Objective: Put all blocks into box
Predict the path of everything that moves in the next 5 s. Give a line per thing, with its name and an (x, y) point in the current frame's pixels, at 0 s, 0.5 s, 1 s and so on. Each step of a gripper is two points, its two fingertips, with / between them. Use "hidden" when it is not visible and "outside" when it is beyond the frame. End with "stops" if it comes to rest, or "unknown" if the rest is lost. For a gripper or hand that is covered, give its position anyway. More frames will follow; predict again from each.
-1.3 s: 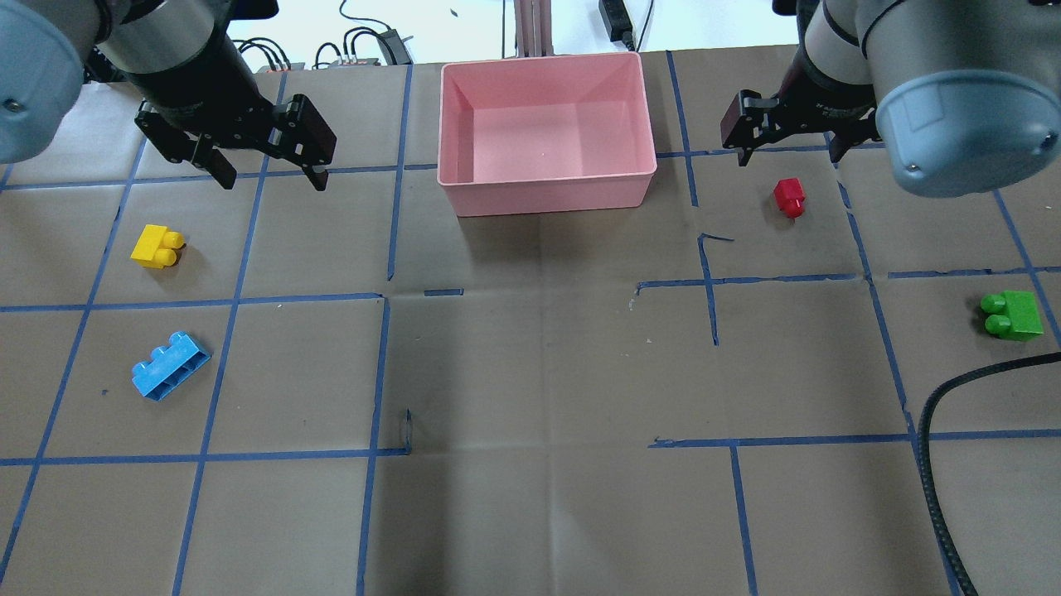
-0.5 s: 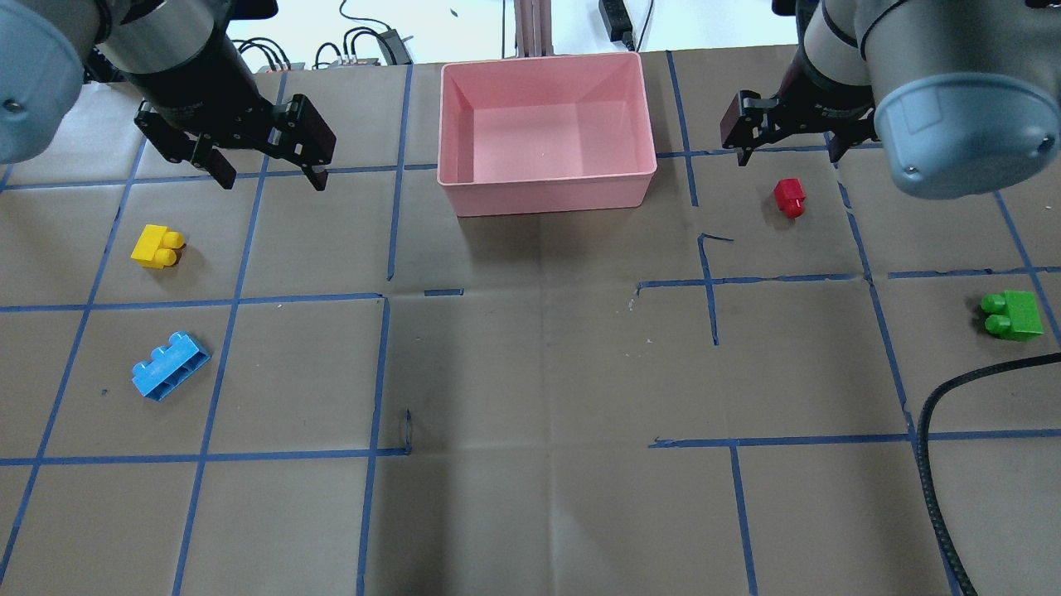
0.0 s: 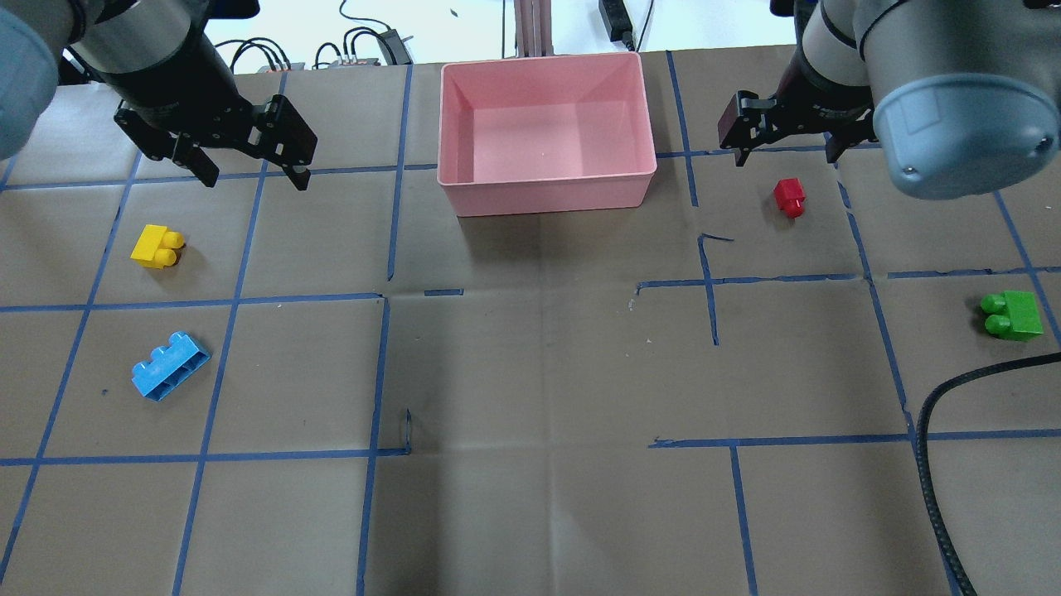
robot's left gripper: (214, 180)/(297, 182) (59, 188)/(141, 183) outside/(47, 250) (12, 250)/(44, 297) (58, 271)/(85, 321) (96, 293)/(125, 341) (127, 304)/(158, 346) (152, 328)/(182, 367) (162, 347)/(190, 385) stops
robot's right gripper: (740, 160)/(823, 157) (773, 156)/(857, 150) (871, 152)/(954, 138) (940, 151)/(1020, 136) (982, 167)/(1055, 151) (983, 187)/(1048, 172) (969, 216)/(1029, 206) (981, 248)/(1042, 245) (994, 277)/(1059, 279) (992, 296)/(1057, 299) (984, 303)/(1047, 306)

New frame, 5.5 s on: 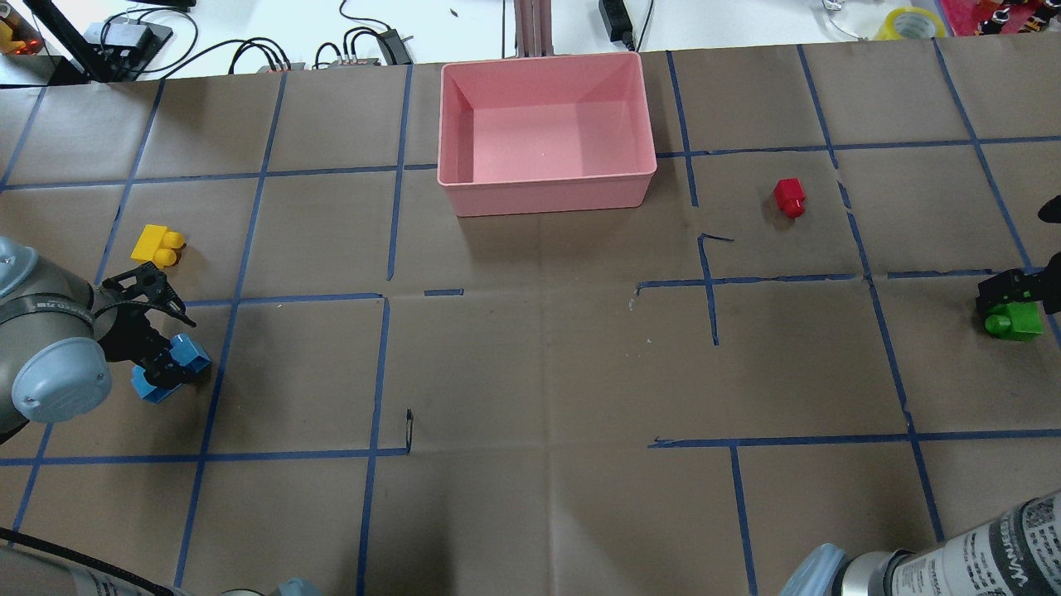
blue block: (169, 366) (143, 341) (149, 234) (203, 133) (331, 79) (416, 99) (501, 119) (509, 159) stops
green block: (1011, 315) (1013, 318) (1025, 319) (1033, 320) hidden hidden (907, 51) (763, 65) (648, 86) (575, 98) (564, 135)
robot's left gripper: (171, 349)/(190, 375) (143, 323)/(164, 349) (101, 233)/(129, 255) (185, 113)/(222, 125) (351, 53)/(391, 50) (466, 83)/(505, 75) (474, 105)/(516, 99) (433, 71)/(492, 62) (301, 46)/(364, 38) (148, 89)/(207, 91) (66, 173)/(117, 185)
robot's right gripper: (981, 306)/(1044, 309) (983, 313)/(1037, 316) (992, 318)/(1034, 320) (1013, 303)/(1057, 305) (1059, 204)/outside (1002, 108)/(1055, 93) (864, 50)/(916, 38) (727, 58)/(777, 56) (611, 82)/(655, 90) (541, 86)/(580, 96) (526, 96)/(575, 108)

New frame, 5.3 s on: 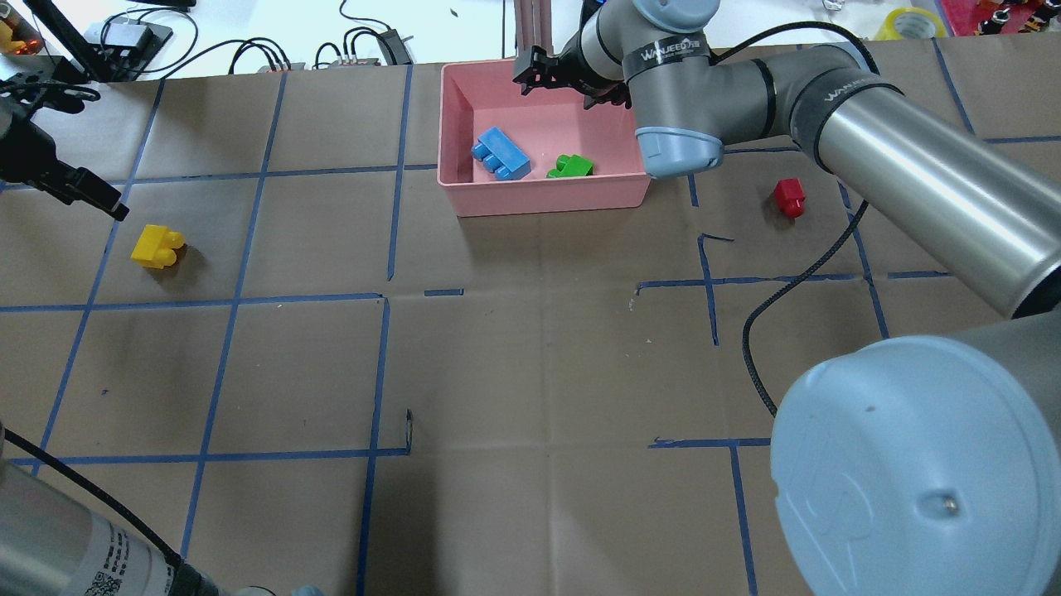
yellow block: (157, 247) (157, 247) (157, 247) (155, 248) (146, 226) (152, 150) (225, 90) (338, 94) (451, 97) (488, 104) (487, 113)
red block: (789, 197) (789, 197) (789, 197) (789, 197) (789, 197) (789, 198) (792, 192) (805, 166) (818, 139) (790, 122) (741, 109)
robot's left gripper: (72, 200)/(121, 214) (109, 221)/(154, 234) (133, 235)/(176, 247) (144, 241)/(179, 251) (140, 230)/(168, 239) (131, 140)/(164, 148) (233, 72)/(271, 68) (393, 65)/(430, 51) (466, 93)/(501, 80) (445, 85)/(500, 68) (363, 52)/(424, 41)
robot's right gripper: (528, 88)/(585, 101) (626, 76)/(691, 77) (766, 90)/(835, 73) (764, 142)/(823, 129) (760, 181)/(815, 170) (762, 210)/(810, 202) (771, 205)/(791, 202) (773, 180)/(795, 177) (794, 151)/(817, 148) (793, 133)/(819, 129) (739, 121)/(765, 121)

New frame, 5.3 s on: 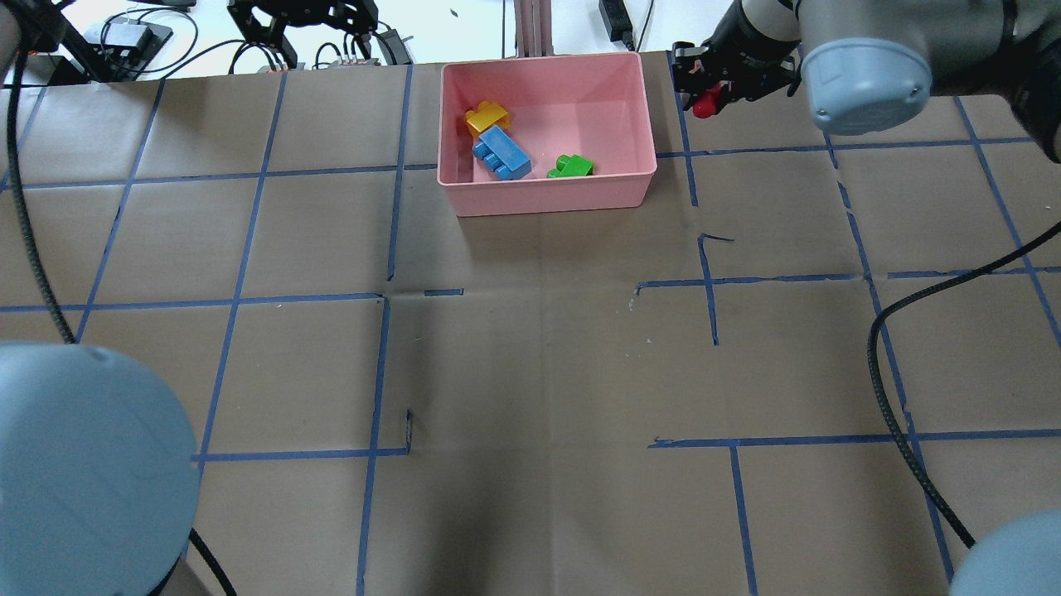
red block: (708, 101) (592, 84) (550, 66) (549, 115) (561, 138) stops
robot's left gripper: (297, 66)/(364, 57) (265, 137)/(340, 129) (245, 155)/(326, 147) (241, 154)/(324, 148) (249, 156)/(333, 154) stops
robot's right gripper: (681, 106)/(706, 109) (571, 89)/(594, 95) (529, 71)/(559, 79) (515, 56)/(573, 72) (515, 55)/(573, 70) (543, 43)/(607, 52) (616, 60)/(691, 54) (664, 128)/(748, 115) (677, 193)/(763, 182) (690, 220)/(776, 211) (695, 221)/(783, 212)

